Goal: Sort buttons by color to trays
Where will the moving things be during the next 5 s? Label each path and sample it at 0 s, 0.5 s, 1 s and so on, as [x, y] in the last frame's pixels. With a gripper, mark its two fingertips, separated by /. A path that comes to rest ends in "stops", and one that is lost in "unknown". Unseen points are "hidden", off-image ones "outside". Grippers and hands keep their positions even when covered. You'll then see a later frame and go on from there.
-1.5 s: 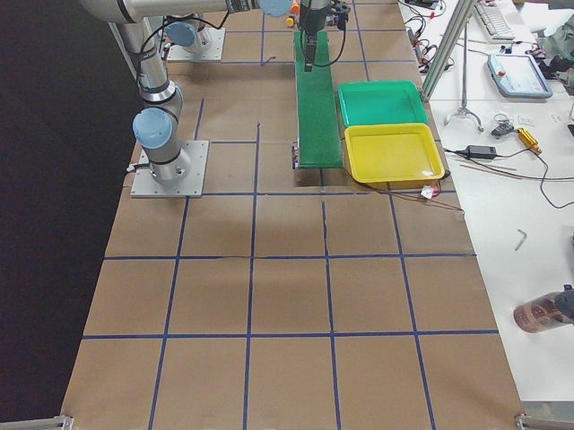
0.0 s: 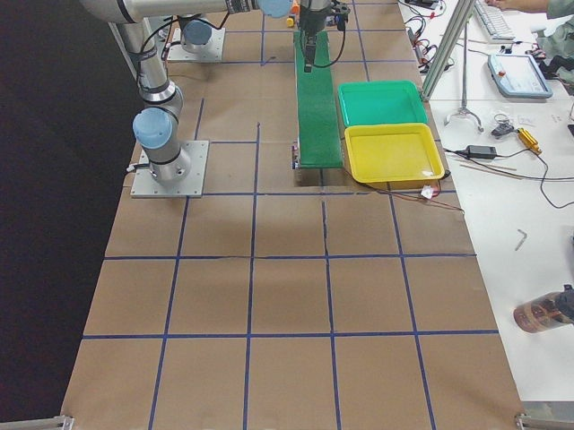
robot's left gripper: outside outside outside outside outside outside/[284, 1] [299, 5]/[284, 6] [300, 9]/[288, 10] [303, 4]/[295, 5] [314, 2]/[305, 2] [320, 19]/[311, 18]

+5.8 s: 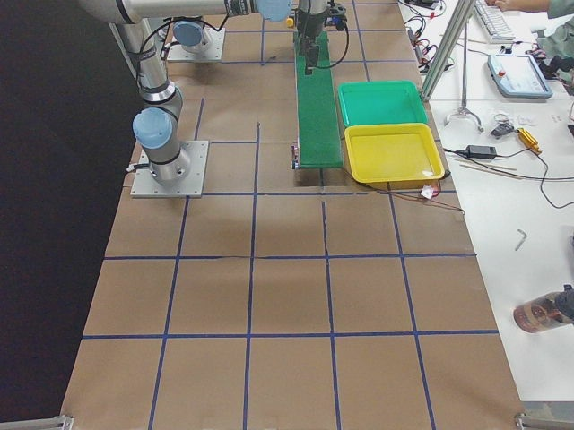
orange cylinder: hidden hidden hidden [310, 60] [311, 65] [311, 71] [312, 79] [313, 86] [313, 94] [314, 102] [315, 110]
robot's left gripper: [315, 37]/[302, 37] [319, 20]/[301, 22] [311, 11]/[294, 12] [307, 24]/[290, 22] [307, 32]/[294, 31] [306, 28]/[300, 27] [310, 24]/[304, 24] [313, 36]/[306, 37] [318, 38]/[305, 39] [321, 17]/[303, 20] [319, 2]/[305, 8]
robot's right gripper: [302, 56]/[308, 74] [292, 65]/[310, 79] [286, 67]/[310, 74] [295, 68]/[320, 68] [292, 71]/[317, 70] [291, 70]/[315, 69] stops

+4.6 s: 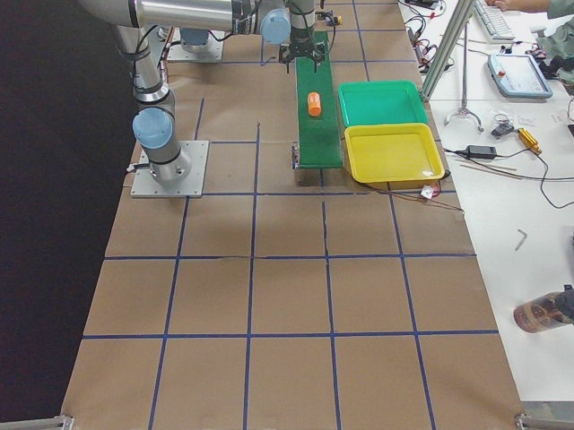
orange cylinder: [314, 104] [315, 113] [316, 121] [316, 131] [317, 141] [317, 152] [317, 171] [317, 190] [315, 201] [311, 201] [307, 201]
green push button: hidden hidden [310, 64] [311, 71] [312, 78] [312, 84] [314, 89] [316, 94] [327, 98] [347, 102] [367, 106]
robot's left gripper: [320, 11]/[303, 15] [318, 1]/[305, 8] [313, 8]/[301, 15] [310, 18]/[300, 23] [309, 17]/[303, 20] [313, 15]/[305, 17] [315, 31]/[305, 31] [312, 41]/[302, 40] [316, 37]/[301, 36] [314, 18]/[300, 19] [305, 13]/[291, 14]
robot's right gripper: [289, 72]/[314, 72] [288, 73]/[312, 73] [288, 74]/[312, 74] [295, 75]/[319, 74] [303, 67]/[325, 66] [301, 78]/[321, 78] [301, 92]/[321, 93] [307, 99]/[318, 99] [323, 95]/[333, 94] [355, 93]/[365, 91] [359, 92]/[379, 87]

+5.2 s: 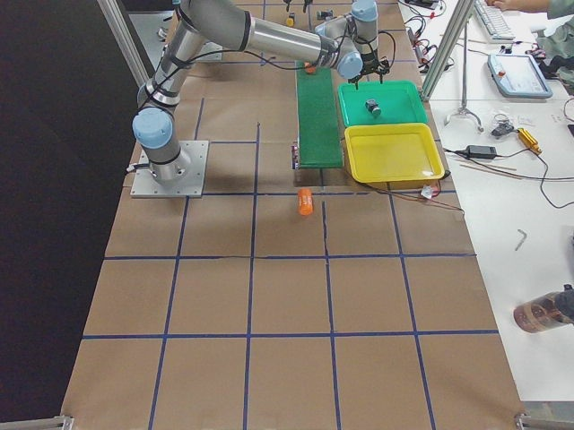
orange cylinder: [310, 64] [310, 70] [310, 76] [311, 84] [312, 91] [313, 100] [314, 108] [314, 117] [314, 126] [315, 135] [316, 153]
robot's left gripper: [302, 14]/[287, 13] [295, 15]/[280, 11] [295, 15]/[280, 11] [297, 20]/[282, 16] [295, 23]/[289, 21] [300, 12]/[294, 11] [309, 20]/[303, 18] [313, 35]/[307, 35] [317, 35]/[304, 34] [327, 15]/[310, 16] [335, 9]/[321, 15]
robot's right gripper: [357, 89]/[379, 83] [331, 73]/[354, 72] [303, 67]/[327, 68] stops

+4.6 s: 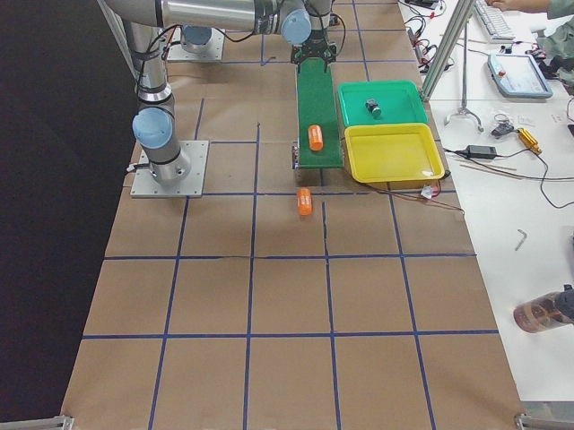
orange cylinder: [316, 138] [317, 158] [317, 178] [318, 198] stops
yellow push button: hidden hidden hidden [313, 73] [313, 80] [314, 87] [317, 95] [320, 103] [339, 114] [362, 125] [377, 135]
robot's left gripper: [328, 12]/[312, 14] [337, 9]/[325, 17] [337, 15]/[333, 25] [335, 17]/[332, 27] [333, 19]/[330, 28] [334, 20]/[332, 24] [332, 11]/[329, 15] [323, 21]/[316, 23] [312, 39]/[304, 39] [316, 39]/[299, 38] [320, 21]/[304, 24]
robot's right gripper: [300, 72]/[324, 72] [301, 71]/[326, 70] [302, 74]/[326, 74] [305, 75]/[328, 76] [304, 73]/[326, 74] [301, 79]/[322, 80] [304, 89]/[321, 89] [315, 98]/[324, 98] [326, 97]/[335, 97] [357, 107]/[365, 105] [370, 134]/[380, 132]

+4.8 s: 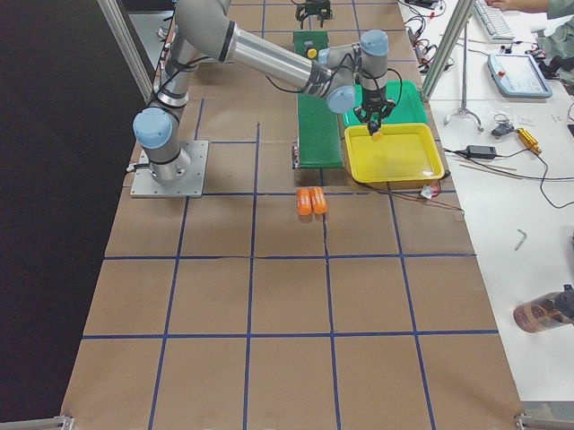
yellow push button: [376, 132] [380, 140] [383, 149] stops
yellow push button: [310, 50] [311, 57] [312, 64] [312, 71] [312, 78] [314, 86] [317, 94] [331, 106] [354, 120] [366, 142] [365, 160]
robot's left gripper: [319, 29]/[301, 30] [325, 7]/[312, 13] outside/[326, 5] [332, 4]/[328, 11] [330, 12]/[326, 19] [329, 15]/[328, 18] [331, 5]/[328, 8] [329, 15]/[323, 17] [318, 38]/[311, 38] [315, 45]/[306, 44] [320, 33]/[302, 34]
robot's right gripper: [369, 127]/[378, 125] [364, 130]/[384, 127] [340, 98]/[365, 96] [316, 76]/[339, 77] [302, 72]/[323, 74] [296, 84]/[317, 84] [308, 98]/[320, 98] [318, 101]/[328, 100] [345, 113]/[355, 111] [361, 142]/[374, 140] [358, 135]/[384, 132]

